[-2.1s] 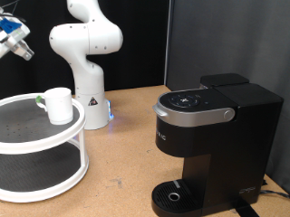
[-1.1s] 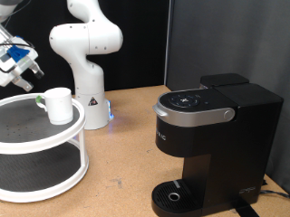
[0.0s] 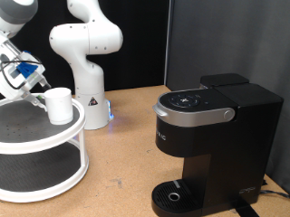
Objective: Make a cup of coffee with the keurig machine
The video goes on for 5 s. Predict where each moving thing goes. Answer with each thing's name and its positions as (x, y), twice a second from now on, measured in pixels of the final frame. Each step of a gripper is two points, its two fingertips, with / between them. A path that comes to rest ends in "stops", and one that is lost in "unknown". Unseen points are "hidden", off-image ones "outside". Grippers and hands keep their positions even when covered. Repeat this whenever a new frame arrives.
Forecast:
white mug with green tape on handle: (58, 106) (57, 106) (58, 104) (59, 95) (60, 79) (66, 78) (82, 86) (102, 96) (109, 104) (113, 122) (121, 143)
robot gripper: (40, 105)/(50, 91) (43, 105)/(49, 93) (44, 100)/(45, 96) (43, 93)/(45, 89) (42, 77)/(45, 73) (48, 76)/(52, 71) (64, 83)/(67, 79) (83, 91)/(87, 87) (90, 99)/(94, 95) (95, 116)/(99, 112) (104, 137)/(107, 134)

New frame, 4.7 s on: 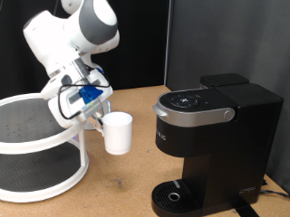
white mug with green tape on handle: (116, 133) (124, 149) (134, 157) (146, 163) (157, 167) (163, 171) (167, 176) (167, 184) (167, 187) stops
robot gripper: (99, 127)/(102, 123) (107, 143)/(111, 139) (117, 152)/(121, 148) (128, 158)/(132, 155) (139, 162)/(143, 158) (146, 166)/(150, 162) (150, 172)/(153, 168) (145, 179)/(153, 165) (133, 176)/(144, 156) (118, 163)/(131, 142) (117, 147)/(130, 127)

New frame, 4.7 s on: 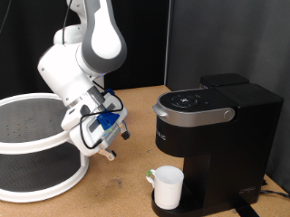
robot gripper: (113, 158)/(127, 137) (120, 139)/(133, 120) (127, 121)/(138, 103) (125, 94)/(136, 78) (135, 81)/(143, 68) (144, 69)/(149, 59) (155, 65)/(157, 55) (171, 57)/(168, 49) (193, 50)/(179, 43) (204, 56)/(188, 47) (202, 69)/(185, 60)

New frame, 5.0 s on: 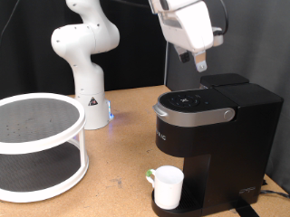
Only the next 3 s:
robot gripper: (202, 69)/(185, 60) (194, 81)/(182, 74) (185, 93)/(179, 88) (183, 98)/(180, 95) (183, 101)/(181, 98) stops

